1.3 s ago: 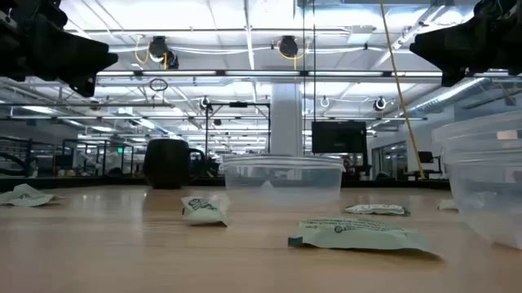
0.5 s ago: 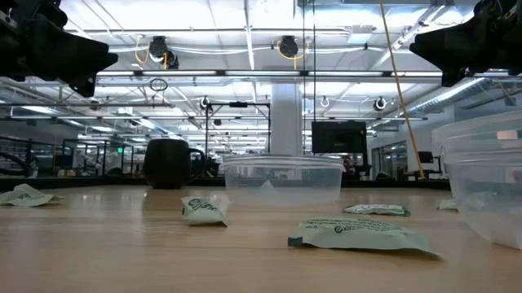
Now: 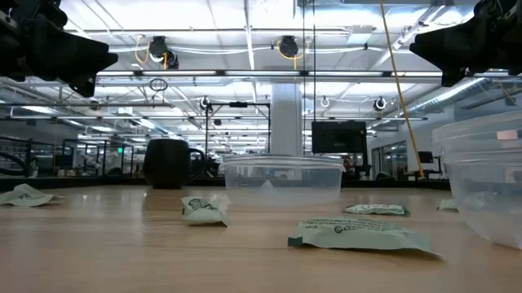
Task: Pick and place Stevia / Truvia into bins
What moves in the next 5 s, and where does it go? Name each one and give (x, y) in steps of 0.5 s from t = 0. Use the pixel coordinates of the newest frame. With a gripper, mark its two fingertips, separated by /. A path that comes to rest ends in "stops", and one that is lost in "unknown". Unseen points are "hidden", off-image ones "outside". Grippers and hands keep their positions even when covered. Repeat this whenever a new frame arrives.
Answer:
robot's left gripper: (116, 57)/(106, 48) (116, 57)/(106, 48) (116, 57)/(106, 48) (116, 57)/(106, 48) (116, 57)/(106, 48) (117, 55)/(108, 45) (124, 36)/(120, 25) stops
robot's right gripper: (420, 42)/(415, 49) (420, 43)/(415, 49) (420, 43)/(416, 48) (421, 35)/(416, 42) (422, 23)/(418, 30) (421, 18)/(418, 26) outside outside (319, 97)/(322, 100) (293, 150)/(297, 152) (273, 170)/(277, 172)

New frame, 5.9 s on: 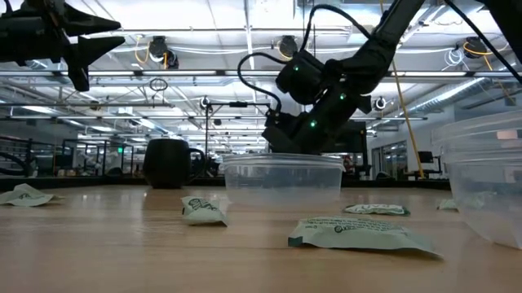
green sweetener packet: (268, 190) (261, 169) (254, 148) (379, 78) (506, 90) (513, 95) hidden hidden hidden (519, 186) (517, 191)
robot's left gripper: (124, 36)/(120, 23) (125, 39)/(120, 26) (126, 44)/(122, 31) (126, 44)/(122, 31) (126, 45)/(122, 32) (126, 45)/(122, 32) (126, 45)/(122, 32) (126, 48)/(124, 36) (126, 48)/(124, 36) (127, 49)/(124, 37) (126, 43)/(122, 30)
robot's right gripper: (268, 189)/(273, 190) (267, 187)/(269, 187) (265, 144)/(265, 144) (410, 59)/(410, 59) outside outside outside outside outside outside outside/(501, 92)

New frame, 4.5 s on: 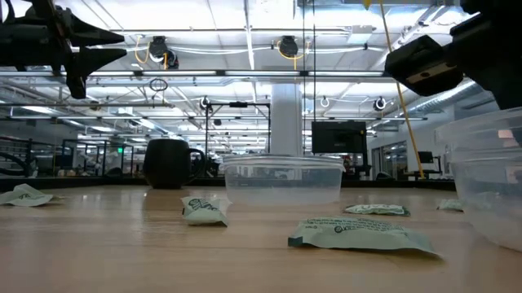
green sweetener packet: (519, 186) (517, 191) (516, 197) stops
robot's left gripper: (127, 49)/(124, 37) (126, 43)/(122, 30) (135, 7)/outside (189, 34)/(191, 20) (205, 134)/(211, 127) (213, 147)/(217, 144) (231, 147)/(233, 146) (234, 183)/(233, 188) (242, 182)/(240, 187) (244, 181)/(242, 186) (244, 186)/(243, 191)
robot's right gripper: outside outside/(501, 92) outside outside/(420, 6) outside (402, 21)/(396, 30) (401, 16)/(394, 24) (401, 14)/(393, 23) (401, 13)/(393, 22) (401, 10)/(393, 18) (400, 3)/(392, 12)

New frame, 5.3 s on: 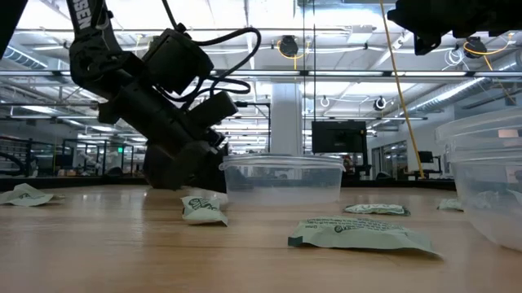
green sweetener packet: (242, 189) (244, 189) (252, 157) (268, 154) (284, 150) (290, 168) (285, 189) (281, 195) stops
robot's left gripper: (252, 196)/(252, 202) (252, 196)/(252, 197) (254, 149)/(254, 149) (265, 101)/(265, 101) (288, 122)/(288, 122) (287, 171)/(287, 171) (285, 161)/(285, 163) (244, 13)/(242, 1) (89, 68)/(86, 59) outside (19, 184)/(16, 180)
robot's right gripper: (400, 3)/(392, 12) (400, 4)/(392, 12) (400, 4)/(392, 12) (400, 2)/(392, 10) outside/(392, 5) outside outside outside/(397, 2) (410, 16)/(400, 24) stops

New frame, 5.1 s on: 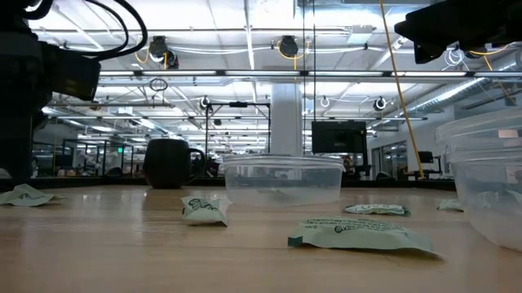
green sweetener packet: (25, 196) (25, 196) (28, 197) (91, 164) (226, 84) (281, 134) (296, 172) (285, 181) stops
robot's left gripper: (22, 184)/(20, 180) (23, 186)/(21, 184) (20, 208)/(16, 209) (73, 187)/(73, 187) (222, 91)/(222, 91) (274, 135)/(275, 134) (285, 164)/(287, 165) (287, 153)/(288, 154) (250, 31)/(250, 27) (190, 20)/(189, 17) (182, 24)/(181, 21)
robot's right gripper: (410, 16)/(400, 24) (410, 16)/(400, 24) (410, 14)/(400, 22) (410, 13)/(400, 21) (409, 6)/(399, 15) (408, 0)/(399, 9) (408, 2)/(399, 11) (408, 2)/(399, 11) (409, 15)/(399, 23) (408, 9)/(392, 24) outside

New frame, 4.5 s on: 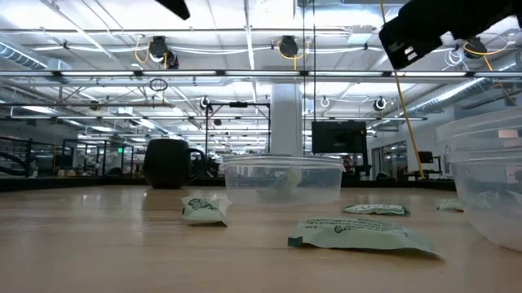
robot's left gripper: (190, 20)/(189, 17) (182, 24)/(181, 21) (181, 22)/(181, 19) (184, 22)/(185, 19) (184, 22)/(185, 19) (184, 22)/(185, 19) (181, 34)/(181, 32) (186, 45)/(186, 43) stops
robot's right gripper: (408, 9)/(392, 24) outside outside outside outside outside outside outside outside outside outside

